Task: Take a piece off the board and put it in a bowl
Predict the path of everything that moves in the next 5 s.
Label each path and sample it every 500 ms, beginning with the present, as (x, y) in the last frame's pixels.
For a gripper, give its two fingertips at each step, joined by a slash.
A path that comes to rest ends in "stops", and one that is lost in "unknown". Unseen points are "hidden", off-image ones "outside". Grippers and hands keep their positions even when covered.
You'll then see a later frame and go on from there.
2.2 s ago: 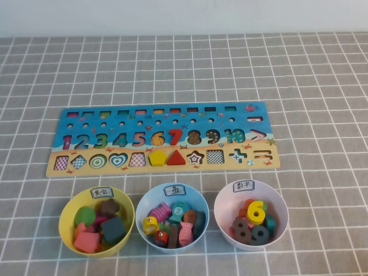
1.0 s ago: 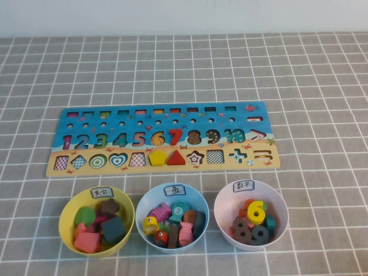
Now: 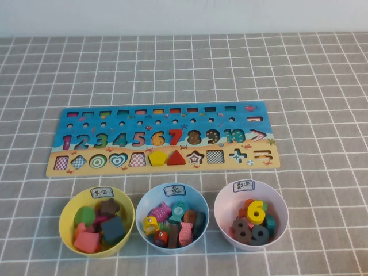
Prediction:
robot's left gripper: outside (13, 184)/(13, 184) (54, 149)/(54, 149) (113, 129)/(113, 129) (147, 147)/(147, 147) (150, 135)/(149, 148) (154, 137)/(153, 151) (154, 143)/(153, 158) (154, 141)/(152, 162) (154, 136)/(153, 156) (155, 140)/(154, 160)

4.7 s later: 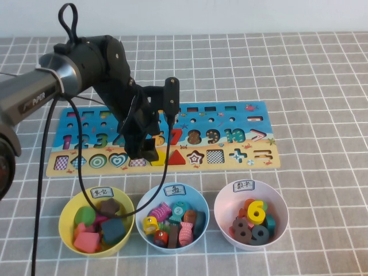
yellow pentagon block: (158, 158) (158, 158) (158, 158) (158, 158) (158, 158) (158, 158) (158, 158) (158, 158) (158, 151) (157, 143) (147, 137)
robot's left gripper: (154, 136)/(153, 156) (155, 143)/(154, 163) (155, 143)/(154, 163) (156, 144)/(155, 164) (157, 141)/(156, 159) (158, 143)/(157, 161) (159, 146)/(158, 164) (159, 148)/(158, 166) (159, 151)/(158, 163) (159, 140)/(158, 152) (150, 121)/(156, 131)

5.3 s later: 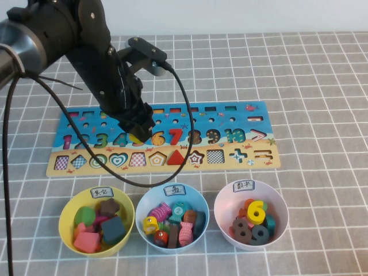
yellow pentagon block: (137, 135) (129, 135) hidden hidden hidden hidden (90, 240) stops
robot's left gripper: (135, 127)/(145, 135) (124, 128)/(137, 135) (77, 187)/(94, 193) (74, 227)/(91, 231) (78, 226)/(94, 230) (80, 233)/(97, 237) (74, 228)/(103, 237) (56, 193)/(58, 193) (1, 216)/(2, 216) (11, 231)/(12, 231) outside

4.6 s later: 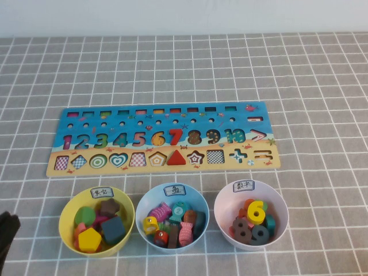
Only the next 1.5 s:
robot's left gripper: (10, 221)/(11, 221) outside outside outside

